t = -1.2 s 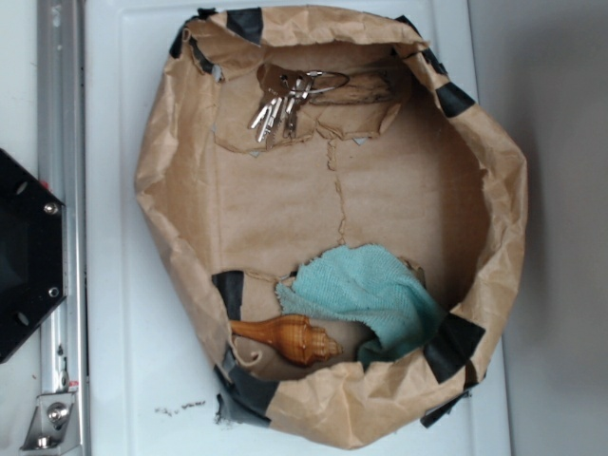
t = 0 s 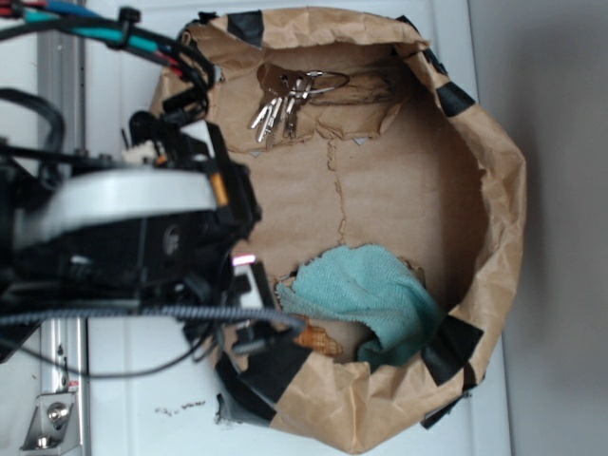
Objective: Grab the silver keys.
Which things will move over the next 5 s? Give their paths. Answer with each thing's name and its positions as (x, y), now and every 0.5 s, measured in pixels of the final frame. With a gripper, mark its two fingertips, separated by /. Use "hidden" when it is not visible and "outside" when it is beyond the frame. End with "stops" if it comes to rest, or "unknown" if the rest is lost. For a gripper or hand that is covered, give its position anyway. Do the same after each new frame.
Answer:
robot's right gripper: (216, 165)/(251, 268) (242, 130)/(304, 212) (261, 121)/(321, 201) (262, 121)/(322, 200) (291, 118)/(339, 200) (292, 81)/(335, 160) (291, 57)/(333, 137) (291, 46)/(334, 128) (291, 46)/(333, 128) (292, 51)/(329, 133) (286, 46)/(318, 125)

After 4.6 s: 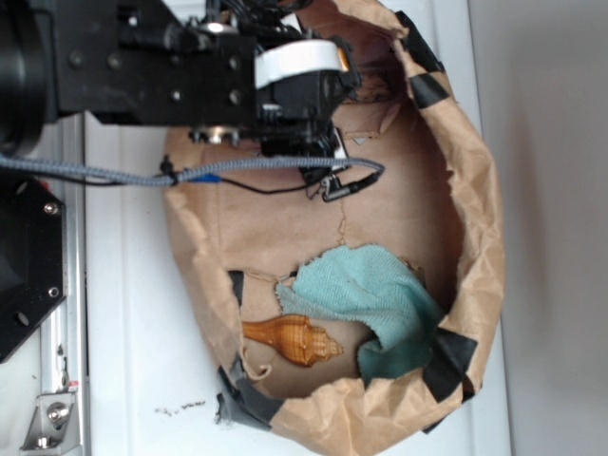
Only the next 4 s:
robot's right gripper: (289, 46)/(324, 128) (286, 48)/(318, 127) (288, 46)/(318, 124) (303, 58)/(323, 111) (289, 68)/(299, 94) (266, 64)/(274, 85) (263, 66)/(276, 89) (277, 143)/(292, 168) (297, 172)/(309, 197)

